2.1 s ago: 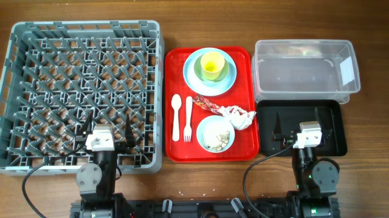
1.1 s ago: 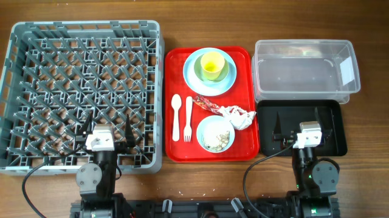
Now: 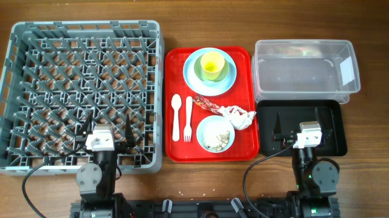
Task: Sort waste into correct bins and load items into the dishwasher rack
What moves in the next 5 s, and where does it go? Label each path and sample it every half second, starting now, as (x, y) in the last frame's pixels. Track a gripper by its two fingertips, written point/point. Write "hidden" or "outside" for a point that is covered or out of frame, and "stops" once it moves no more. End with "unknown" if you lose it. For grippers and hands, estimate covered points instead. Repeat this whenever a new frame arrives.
robot's left gripper: (92, 116)/(126, 115) (92, 116)/(126, 115) (91, 116)/(126, 115) (92, 114)/(126, 114) (92, 101)/(128, 104) (131, 74)/(150, 71) (181, 103)/(187, 103) (179, 115)/(181, 115) (177, 116)/(181, 116) (174, 116)/(178, 116) (176, 114)/(176, 114)

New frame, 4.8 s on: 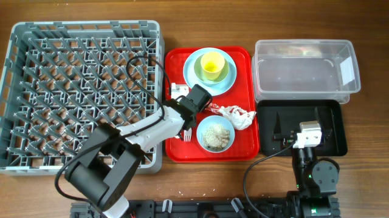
white plastic spoon: (177, 116) hidden (138, 97) (142, 100) (148, 103) (151, 105) stops
robot's left gripper: (175, 115)/(177, 115) (182, 96)/(183, 96) (131, 88)/(131, 88) (142, 94)/(142, 94) (143, 99)/(144, 99) (142, 96)/(144, 96) (178, 103)/(189, 104) (181, 119)/(192, 119) (188, 119)/(188, 119) (145, 96)/(146, 96) (133, 106)/(133, 106)

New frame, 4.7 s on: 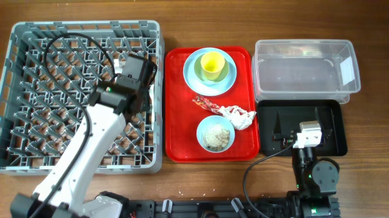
small light blue bowl: (215, 134) (215, 134) (215, 134) (209, 130) (200, 125) (192, 120) (192, 120) (191, 120) (192, 116) (194, 110) (202, 118)
rice and food scraps: (216, 137) (216, 137) (216, 137) (210, 134) (201, 128) (193, 124) (192, 124) (192, 124) hidden hidden hidden
robot's left gripper: (129, 99)/(129, 99) (134, 108)/(135, 108) (134, 100)/(140, 100) (203, 119)/(203, 119) (207, 131)/(207, 131) (180, 110)/(182, 110) (208, 123)/(217, 125) (205, 127)/(212, 129) (207, 125)/(208, 125) (211, 112)/(211, 112) (203, 94)/(203, 94)

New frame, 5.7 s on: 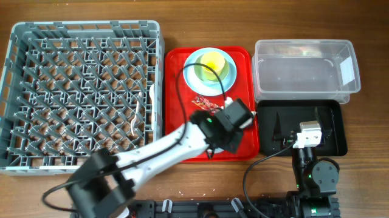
crumpled white napkin: (238, 117) (238, 117) (238, 117) (238, 117) (238, 117) (238, 117) (238, 117) (237, 117) (235, 107) (260, 82) (277, 72)
red candy wrapper: (208, 105) (208, 105) (208, 105) (208, 105) (208, 105) (208, 105) (208, 105) (208, 105) (202, 105) (198, 105) (198, 105)
robot's left gripper: (230, 139)/(230, 139) (224, 109)/(237, 113) (145, 80)/(176, 74) (137, 78)/(167, 70) stops
robot's right gripper: (279, 112)/(314, 109) (279, 112)/(314, 109) (277, 113)/(312, 108) (273, 111)/(307, 101) (253, 103)/(267, 97) (230, 129)/(244, 128) (226, 111)/(244, 115) (229, 111)/(246, 118) (237, 107)/(237, 107) (266, 74)/(266, 74) (278, 61)/(303, 73)

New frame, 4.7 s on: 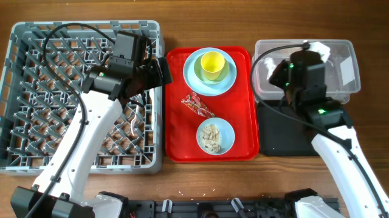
small light blue bowl: (215, 136) (215, 136) (215, 136) (215, 136) (220, 135) (244, 129) (267, 124) (282, 118) (296, 113) (308, 108) (313, 106)
rice and food scraps: (210, 138) (210, 138) (210, 138) hidden hidden hidden hidden hidden hidden (303, 131) (309, 132)
robot's right gripper: (289, 64)/(289, 64) (269, 56)/(297, 67) (209, 117)/(219, 114) (193, 150)/(205, 144) (202, 148)/(208, 145) (214, 144)/(215, 144) (252, 120)/(252, 120) (291, 104)/(291, 104) (293, 104)/(293, 104) (310, 106)/(310, 106) (318, 106)/(318, 106)

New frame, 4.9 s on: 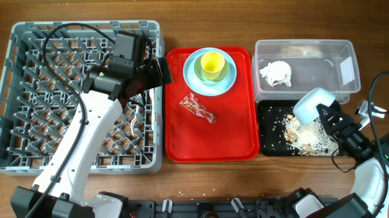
small light blue bowl: (314, 106) (312, 108) (309, 105) (242, 104) (223, 135) (207, 135) (209, 137) (210, 139) (217, 141) (227, 141) (228, 140)
red candy wrapper: (198, 108) (198, 108) (198, 108) (198, 108) (198, 108) (198, 108) (198, 108) (198, 108) (197, 108) (194, 101) (232, 76)
robot's right gripper: (318, 106)/(318, 106) (317, 106)/(317, 106) (315, 101)/(315, 101) (236, 99)/(236, 99) (209, 140)/(214, 140) (198, 114)/(212, 108) (200, 107)/(216, 97) (194, 113)/(213, 97) (195, 118)/(209, 105) (205, 113)/(205, 112) (230, 83)/(231, 83)

